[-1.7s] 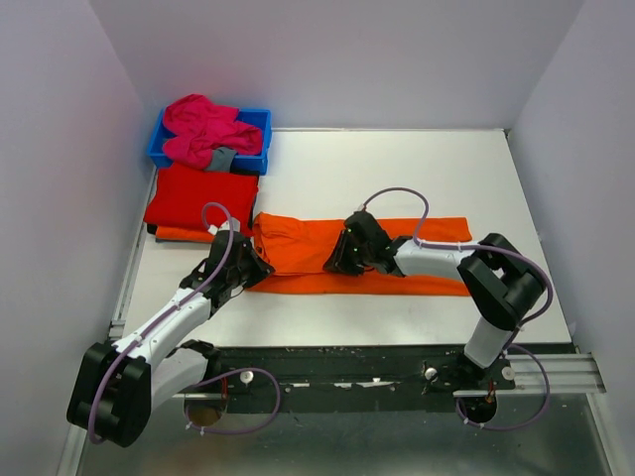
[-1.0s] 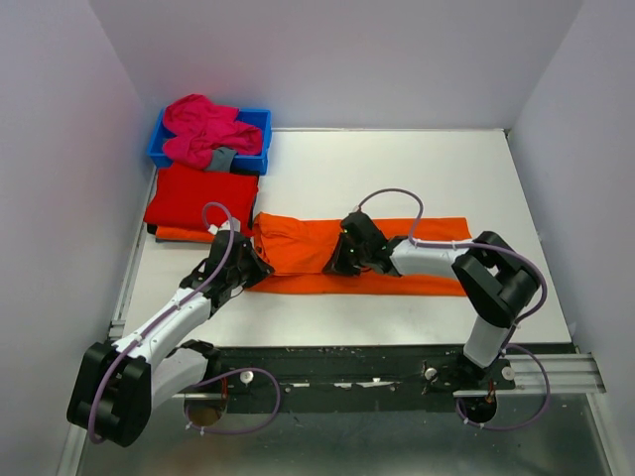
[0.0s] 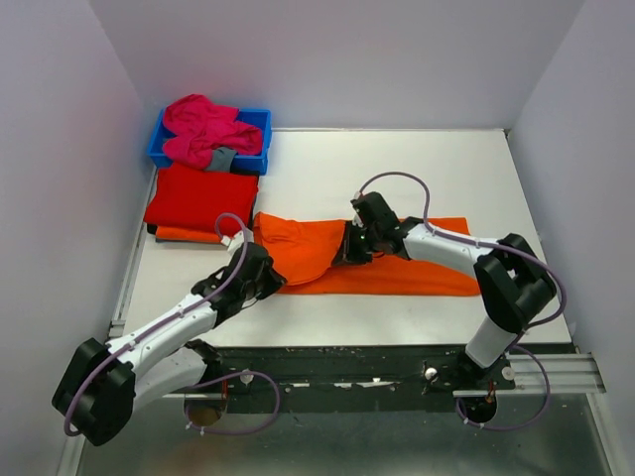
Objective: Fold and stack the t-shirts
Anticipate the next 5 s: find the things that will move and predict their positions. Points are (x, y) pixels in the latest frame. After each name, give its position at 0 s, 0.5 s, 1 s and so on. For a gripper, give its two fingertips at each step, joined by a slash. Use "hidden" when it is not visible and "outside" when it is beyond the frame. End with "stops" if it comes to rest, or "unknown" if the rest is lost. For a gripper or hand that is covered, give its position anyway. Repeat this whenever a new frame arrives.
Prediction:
orange t-shirt: (363, 256) (363, 257) (363, 258) (361, 259) (360, 259) (360, 260) (360, 259) (360, 259) (359, 259) (351, 259) (343, 256)
robot's left gripper: (285, 279)/(285, 279) (289, 286)/(289, 286) (280, 296)/(288, 289) (260, 251)/(265, 247) (270, 224)/(270, 224) (262, 236)/(262, 236) (266, 215)/(266, 215) (273, 234)/(273, 234) (279, 230)/(279, 230) (307, 197)/(307, 197) (355, 176)/(355, 176)
robot's right gripper: (333, 264)/(333, 264) (334, 269)/(334, 269) (336, 271)/(340, 271) (335, 255)/(335, 255) (335, 243)/(335, 243) (348, 232)/(348, 232) (369, 222)/(369, 222) (407, 262)/(407, 262) (412, 283)/(412, 283) (350, 292)/(350, 292) (352, 273)/(352, 273)

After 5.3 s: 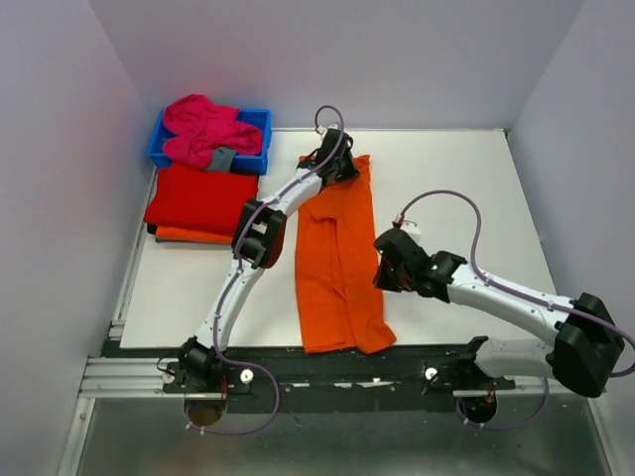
orange t-shirt: (339, 255) (339, 255) (339, 255) (341, 249) (343, 241) (343, 238) (343, 238) (343, 238) (343, 241) (343, 226) (343, 213)
robot's left gripper: (355, 172)/(355, 172) (353, 141)/(353, 141) (309, 237)/(309, 237) (309, 238)/(309, 238) (322, 216)/(322, 216) (307, 234)/(313, 232) (289, 301)/(299, 299) (293, 312)/(301, 310) (301, 321)/(301, 321) (309, 317)/(309, 317) (305, 245)/(305, 245)
robot's right gripper: (375, 280)/(375, 280) (372, 267)/(372, 267) (360, 234)/(360, 234) (363, 240)/(363, 240) (370, 225)/(370, 225) (379, 243)/(386, 245) (385, 311)/(394, 313) (386, 324)/(386, 324) (389, 326)/(389, 326) (386, 308)/(386, 308) (389, 245)/(389, 245)

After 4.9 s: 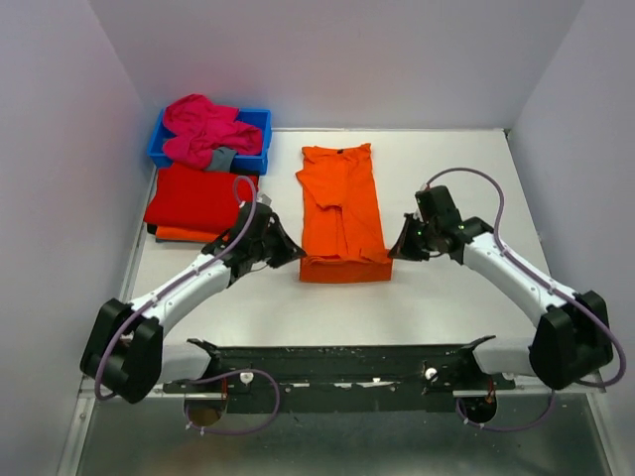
orange t-shirt: (343, 214) (342, 208) (341, 204) (341, 203) (341, 203) (341, 203) (341, 203) (341, 203) (338, 200) (339, 214) (340, 228)
robot's left gripper: (306, 253)/(306, 253) (305, 228)/(305, 228) (304, 208)/(304, 208) (292, 217)/(305, 210) (301, 258)/(310, 254) (301, 260)/(310, 255) (301, 259)/(307, 256) (303, 255)/(303, 255) (299, 245)/(299, 245) (299, 211)/(299, 211) (305, 291)/(305, 291)
robot's right gripper: (390, 255)/(390, 255) (381, 223)/(381, 223) (378, 200)/(378, 200) (385, 223)/(397, 228) (386, 252)/(395, 256) (385, 254)/(385, 254) (385, 254)/(385, 254) (384, 253)/(384, 253) (386, 242)/(386, 242) (391, 207)/(391, 207) (397, 271)/(397, 271)

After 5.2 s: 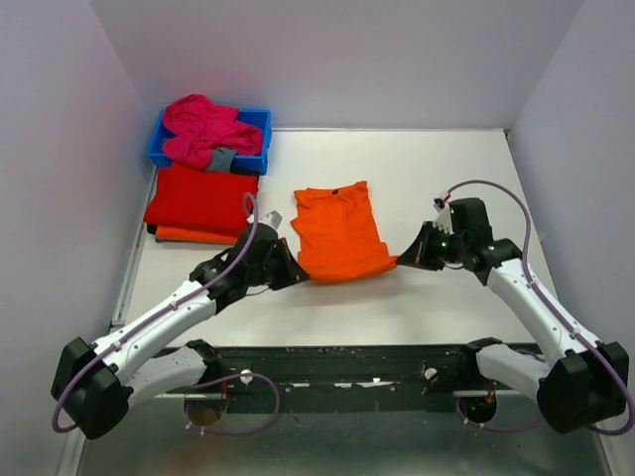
orange t-shirt: (340, 234) (340, 224) (340, 213) (339, 209) (339, 209) (336, 212) (332, 235) (337, 271) stops
robot's left gripper: (308, 276)/(308, 276) (298, 220)/(298, 220) (298, 192)/(298, 192) (287, 192)/(298, 184) (289, 200)/(299, 194) (298, 189)/(299, 188) (296, 214)/(296, 214) (290, 248)/(301, 243) (294, 238)/(305, 233) (295, 235)/(306, 231) (306, 233)/(306, 233)
robot's right gripper: (398, 260)/(398, 260) (387, 203)/(387, 203) (375, 172)/(375, 172) (366, 173)/(378, 180) (365, 175)/(375, 181) (364, 187)/(364, 187) (376, 219)/(376, 219) (379, 246)/(389, 251) (367, 243)/(376, 246) (372, 243)/(375, 244) (376, 244)/(376, 244)

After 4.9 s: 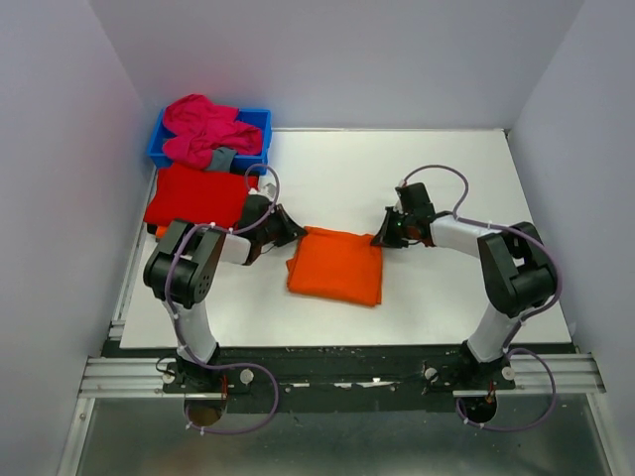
orange t-shirt: (335, 266) (340, 270) (332, 261) (278, 235) (228, 218) (195, 209) (195, 204) stops
robot's left gripper: (306, 232)/(306, 232) (300, 234)/(300, 234) (290, 227)/(290, 227) (237, 204)/(237, 204) (159, 192)/(159, 192) (130, 182)/(130, 182) (137, 169)/(137, 169) (159, 173)/(165, 168) (146, 142)/(146, 142) (183, 191)/(183, 191) (177, 177)/(177, 177)
robot's right gripper: (375, 243)/(375, 243) (378, 240)/(378, 240) (369, 233)/(369, 233) (330, 207)/(330, 207) (258, 199)/(258, 199) (229, 193)/(229, 193) (223, 186)/(223, 186) (232, 181)/(242, 182) (234, 183)/(234, 183) (219, 223)/(219, 223) (221, 202)/(221, 202)

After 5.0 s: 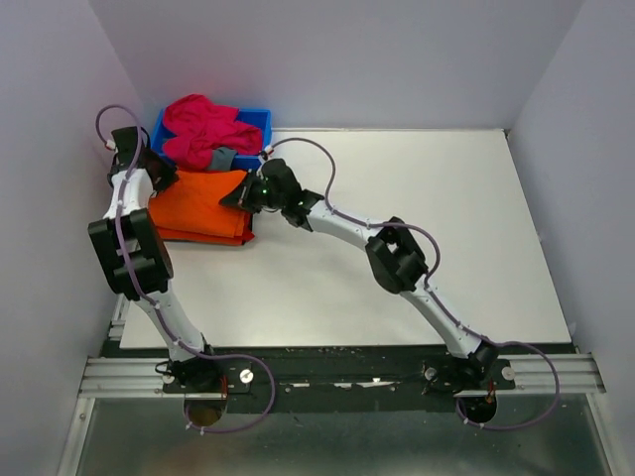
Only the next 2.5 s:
robot's left gripper: (177, 177)/(177, 177) (176, 213)/(176, 213) (165, 190)/(165, 190) (248, 203)/(272, 190) (278, 243)/(302, 243) (279, 235)/(303, 237)
robot's right gripper: (221, 203)/(221, 203) (233, 188)/(233, 188) (244, 190)/(245, 190) (314, 183)/(333, 187) (392, 247)/(418, 244) (399, 250)/(426, 249)

